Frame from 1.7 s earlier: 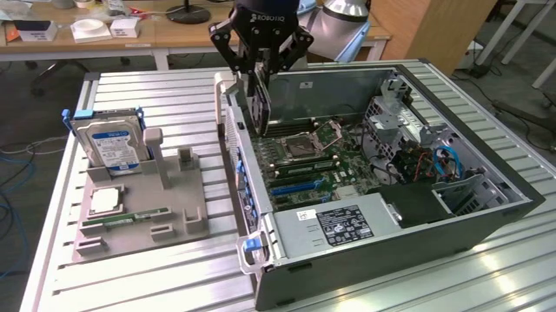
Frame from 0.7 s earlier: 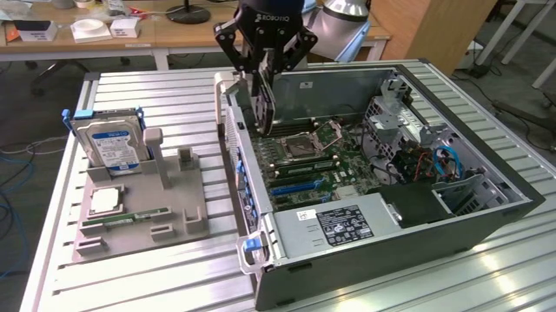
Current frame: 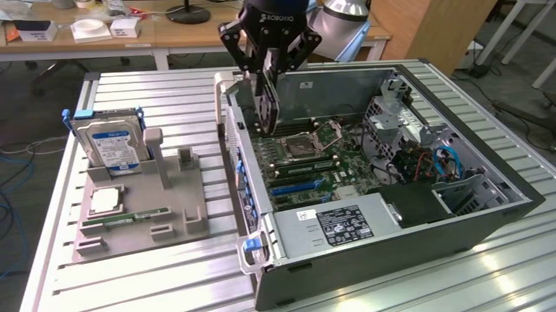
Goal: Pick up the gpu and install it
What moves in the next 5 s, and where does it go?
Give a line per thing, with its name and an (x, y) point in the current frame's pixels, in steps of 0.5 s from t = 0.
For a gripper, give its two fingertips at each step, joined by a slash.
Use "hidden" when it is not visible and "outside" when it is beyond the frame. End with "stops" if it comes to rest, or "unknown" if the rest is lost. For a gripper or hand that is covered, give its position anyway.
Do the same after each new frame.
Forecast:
graphics card: (267, 96) (269, 96) (271, 95) (273, 95) (275, 95) (277, 94) (279, 94) (281, 94) (283, 94) stops
gripper: (268, 93)/(258, 93) (271, 92)/(260, 93) (273, 92)/(263, 93) (275, 92)/(265, 93) (277, 92)/(267, 92) (279, 92)/(269, 92) (281, 91)/(271, 92) (283, 91)/(273, 92) (285, 91)/(274, 92) stops

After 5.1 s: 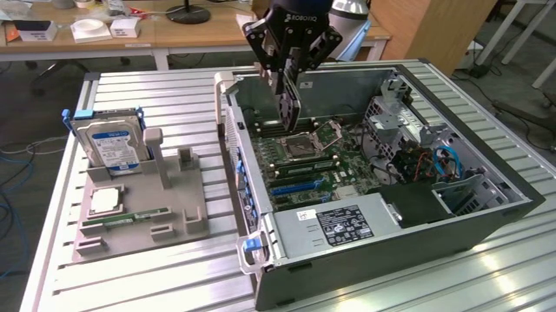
graphics card: (287, 94) (288, 94) (290, 93) (293, 93) (294, 93) (295, 93) (296, 93) stops
gripper: (288, 91)/(277, 91) (289, 91)/(278, 91) (290, 91)/(280, 91) (294, 90)/(284, 91) (295, 90)/(285, 91) (296, 90)/(286, 91) (296, 90)/(287, 91) (298, 90)/(288, 90) stops

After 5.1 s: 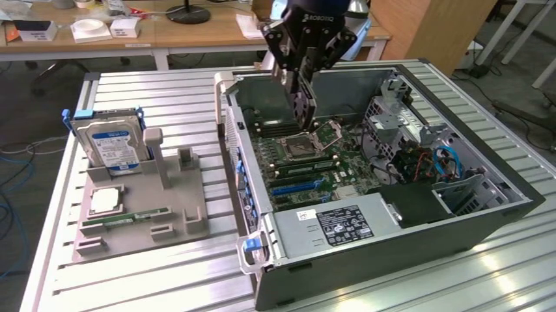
graphics card: (301, 93) (302, 92) (303, 92) (304, 92) (306, 92) (310, 91) (314, 91) (317, 91) (320, 90) (323, 90) (326, 90)
gripper: (301, 90)/(292, 90) (303, 90)/(293, 90) (304, 90)/(294, 90) (305, 89)/(295, 90) (307, 89)/(298, 90) (311, 89)/(302, 89) (315, 89)/(305, 89) (318, 89)/(309, 89) (321, 88)/(312, 89) (324, 88)/(315, 89) (328, 88)/(318, 88)

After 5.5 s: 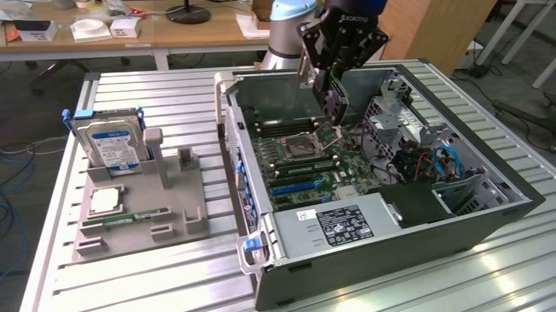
gripper: (331, 88)/(322, 88) (334, 87)/(325, 88) (337, 87)/(328, 88) (338, 87)/(329, 87) stops

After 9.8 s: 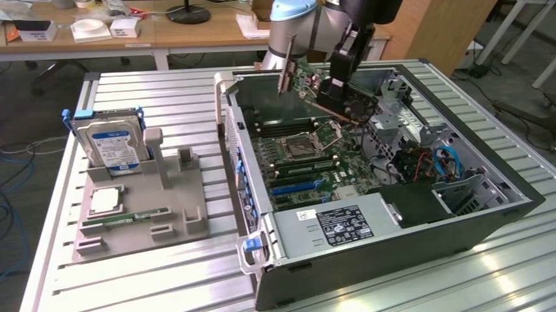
graphics card: (328, 92) (328, 93) (327, 94) (327, 95) (326, 96) (326, 97) (325, 99) (325, 102) (325, 105) (325, 110) (326, 112)
gripper: (338, 92)/(335, 97) (337, 93)/(335, 98) (337, 94)/(336, 99) (337, 95)/(336, 100) (337, 96)/(337, 102) (336, 98)/(337, 103) (336, 99)/(338, 105) (336, 101)/(338, 107) (335, 104)/(338, 110) (334, 108)/(338, 113) (335, 109)/(339, 115)

